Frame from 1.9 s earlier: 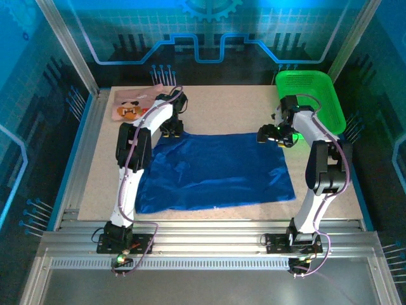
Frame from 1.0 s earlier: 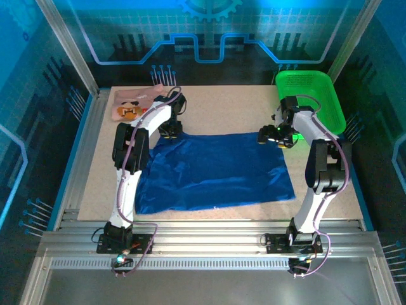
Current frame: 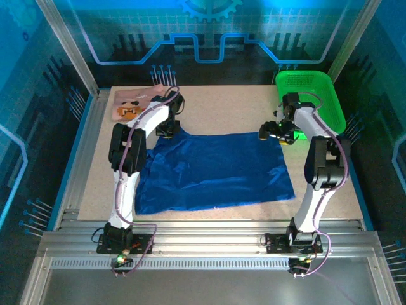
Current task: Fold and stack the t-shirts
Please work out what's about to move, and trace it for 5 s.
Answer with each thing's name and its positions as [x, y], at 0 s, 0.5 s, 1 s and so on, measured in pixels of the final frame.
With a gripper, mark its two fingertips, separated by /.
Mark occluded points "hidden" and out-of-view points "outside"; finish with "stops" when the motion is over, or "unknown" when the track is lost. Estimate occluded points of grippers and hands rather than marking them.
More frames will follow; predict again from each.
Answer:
blue t-shirt: [213, 170] [211, 168] [211, 168] [211, 168] [211, 167] [211, 164] [212, 167] [213, 173] [214, 178] stops
robot's left gripper: [168, 136]/[168, 136] [161, 118]/[161, 118] [159, 118]/[159, 118] [155, 117]/[155, 117] [148, 106]/[148, 106] [150, 103]/[150, 103] [148, 121]/[148, 121] [147, 148]/[147, 148] [141, 174]/[142, 174] [140, 189]/[143, 188] [145, 164]/[163, 158]
robot's right gripper: [262, 138]/[279, 142] [264, 127]/[280, 131] [268, 131]/[279, 134] [271, 130]/[272, 130] [274, 128]/[275, 128] [277, 124]/[278, 124] [280, 132]/[281, 132] [285, 145]/[285, 145] [287, 163]/[287, 163] [286, 167]/[290, 168] [275, 155]/[294, 160]

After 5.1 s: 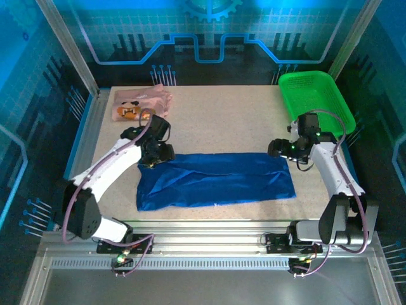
robot's left gripper: [153, 162]/[169, 158] [159, 169]/[170, 167] [164, 166]/[171, 165] [169, 172]/[171, 172] [176, 185]/[176, 185] [156, 172]/[166, 170] [162, 172]/[170, 170] [162, 174]/[170, 172] [146, 188]/[157, 184] [161, 170]/[172, 165] [169, 166]/[178, 163]
robot's right gripper: [272, 152]/[291, 157] [266, 153]/[284, 157] [266, 153]/[284, 157] [264, 153]/[283, 157] [264, 153]/[282, 157] [264, 153]/[282, 157] [263, 153]/[281, 157] stops

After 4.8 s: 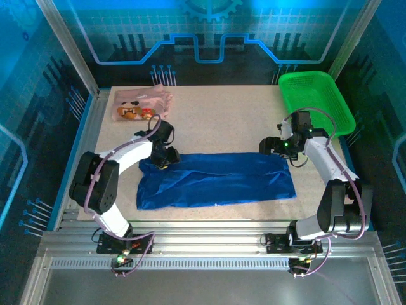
blue t-shirt: [214, 179] [214, 179] [214, 179] [214, 179] [217, 181] [220, 183] [221, 184] [221, 184] [218, 184] [216, 176] [215, 166]
robot's left gripper: [167, 166]/[176, 162] [171, 168]/[179, 166] [172, 172]/[180, 170] [175, 174]/[177, 174] [182, 180]/[182, 180] [197, 190]/[197, 190] [191, 181]/[203, 178] [155, 191]/[169, 184] [149, 186]/[163, 178] [158, 174]/[165, 170] [178, 155]/[180, 154]
robot's right gripper: [262, 150]/[280, 154] [262, 150]/[280, 154] [262, 150]/[280, 154] [262, 150]/[280, 154] [262, 149]/[279, 152] [261, 149]/[279, 153] [261, 149]/[279, 153] [264, 156]/[283, 160] [273, 153]/[293, 159] [263, 165]/[270, 167] [258, 178]/[261, 178]

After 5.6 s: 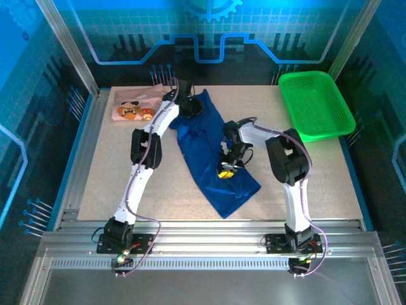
blue t-shirt: [213, 154] [206, 153] [199, 152] [196, 152] [196, 152] [196, 151] [196, 151] [197, 153] [197, 157] [198, 160] [196, 155]
robot's left gripper: [199, 112]/[200, 111] [197, 106]/[203, 99] [171, 84]/[184, 71] [168, 200]/[180, 192] [172, 209]/[182, 202] [177, 211]/[185, 205] [186, 203]/[187, 202] [180, 215]/[180, 215] [184, 213]/[185, 213] [186, 221]/[186, 221] [185, 199]/[185, 199]
robot's right gripper: [220, 177]/[223, 178] [196, 177]/[201, 180] [206, 169]/[221, 173] [224, 202]/[238, 203] [216, 202]/[229, 203] [216, 202]/[228, 203] [222, 204]/[222, 204] [226, 208]/[227, 208] [230, 206]/[230, 206] [234, 209]/[235, 209] [226, 189]/[226, 189]

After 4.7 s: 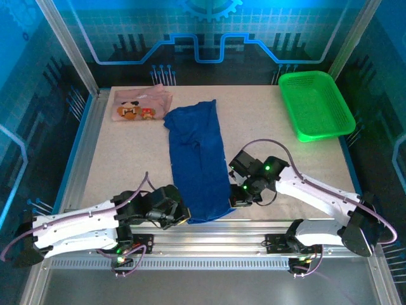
blue t-shirt: [199, 161] [196, 151] [196, 145] [195, 142] [196, 141] [196, 140] stops
robot's left gripper: [188, 216]/[188, 216] [179, 187]/[180, 187] [176, 162]/[176, 162] [176, 152]/[176, 151] [179, 145]/[179, 145] [169, 117]/[177, 105] [167, 140]/[174, 133] [178, 167]/[180, 165] [181, 144]/[182, 143] [165, 126]/[171, 121] [160, 152]/[172, 141]
robot's right gripper: [234, 206]/[234, 206] [222, 176]/[222, 176] [217, 155]/[218, 155] [216, 141]/[216, 141] [217, 142]/[218, 142] [207, 112]/[217, 119] [221, 131]/[225, 133] [211, 148]/[212, 148] [206, 140]/[207, 141] [201, 120]/[208, 126] [218, 136]/[229, 141]

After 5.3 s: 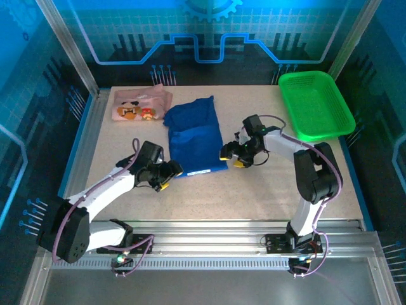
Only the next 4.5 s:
blue t-shirt: [196, 137] [196, 137] [196, 137] [199, 145] [203, 157] [211, 168] stops
robot's left gripper: [168, 183]/[180, 173] [173, 181]/[183, 173] [175, 179]/[180, 174] [176, 168]/[176, 168] [178, 193]/[178, 193] [184, 193]/[185, 193] [183, 181]/[183, 181] [179, 168]/[179, 168] [178, 159]/[178, 159] [180, 152]/[180, 152]
robot's right gripper: [221, 159]/[233, 164] [217, 164]/[228, 169] [221, 166]/[225, 168] [224, 170]/[224, 170] [233, 189]/[233, 189] [241, 192]/[242, 192] [242, 177]/[242, 178] [241, 161]/[242, 161] [239, 152]/[239, 153] [236, 145]/[236, 145]

